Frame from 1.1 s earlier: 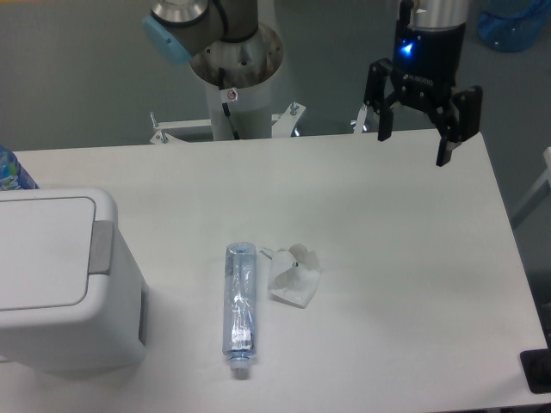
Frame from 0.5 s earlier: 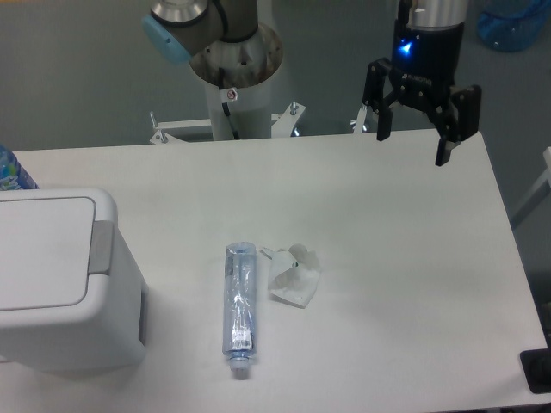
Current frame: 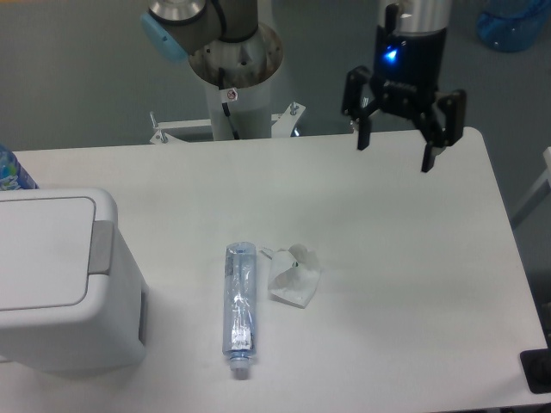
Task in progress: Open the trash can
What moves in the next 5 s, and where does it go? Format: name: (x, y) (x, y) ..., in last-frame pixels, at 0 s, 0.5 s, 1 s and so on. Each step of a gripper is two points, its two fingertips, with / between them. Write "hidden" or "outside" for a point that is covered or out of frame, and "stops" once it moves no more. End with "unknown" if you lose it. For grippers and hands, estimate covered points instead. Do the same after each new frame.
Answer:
gripper: (414, 199)/(354, 176) (354, 228)/(290, 208) (256, 257)/(193, 237) (192, 279)/(123, 264) (166, 292)/(98, 276) (161, 296)/(94, 279) (160, 298)/(93, 282) (160, 300)/(94, 283) stops

